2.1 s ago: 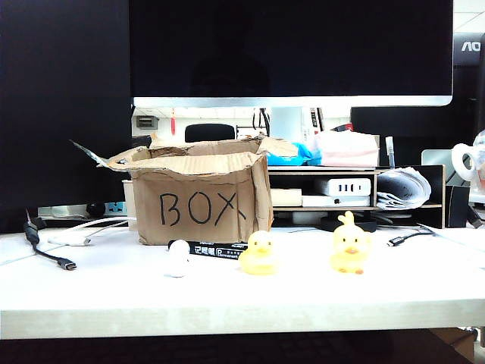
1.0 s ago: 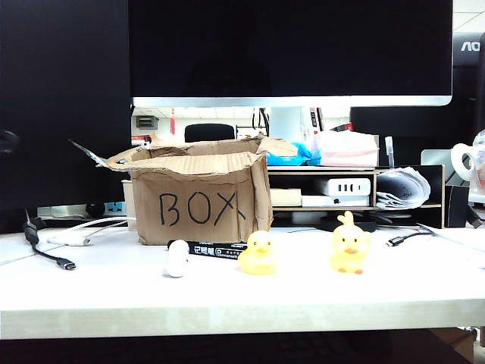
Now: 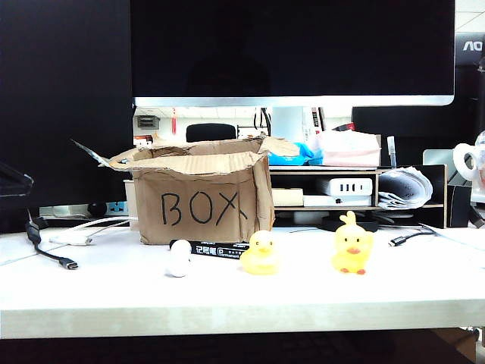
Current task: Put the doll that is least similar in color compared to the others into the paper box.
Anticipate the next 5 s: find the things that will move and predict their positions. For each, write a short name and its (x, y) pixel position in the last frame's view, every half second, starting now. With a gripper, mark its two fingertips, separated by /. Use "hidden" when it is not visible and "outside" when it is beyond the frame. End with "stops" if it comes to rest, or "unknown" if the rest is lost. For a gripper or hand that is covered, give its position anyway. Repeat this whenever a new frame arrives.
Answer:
small white doll: (179, 259) (179, 259) (179, 259) (179, 259) (179, 259) (179, 259) (180, 259) (183, 248) (187, 226) (195, 124) (205, 140)
robot's right gripper: outside (406, 53)/(406, 54) (237, 178)/(237, 178) (176, 202)/(176, 202) (158, 225)/(197, 230) (147, 256)/(185, 256) (155, 271)/(183, 267) (172, 267)/(182, 265) (174, 239)/(185, 238) (162, 85)/(171, 88) (191, 119)/(203, 120)

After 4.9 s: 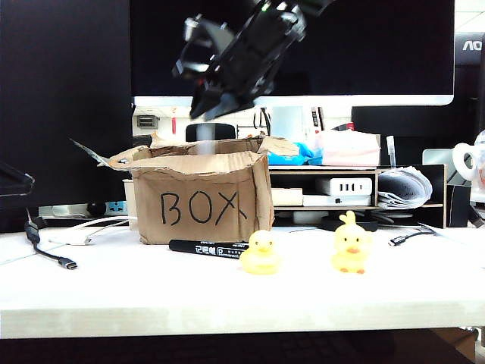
robot's left gripper: (36, 187)/(36, 187) (36, 187)/(36, 187) (29, 186)/(29, 186) outside outside stops
robot's right gripper: (191, 115)/(205, 116) (198, 129)/(204, 130) (266, 89)/(266, 89) (321, 5)/(321, 5) outside outside outside outside outside outside outside

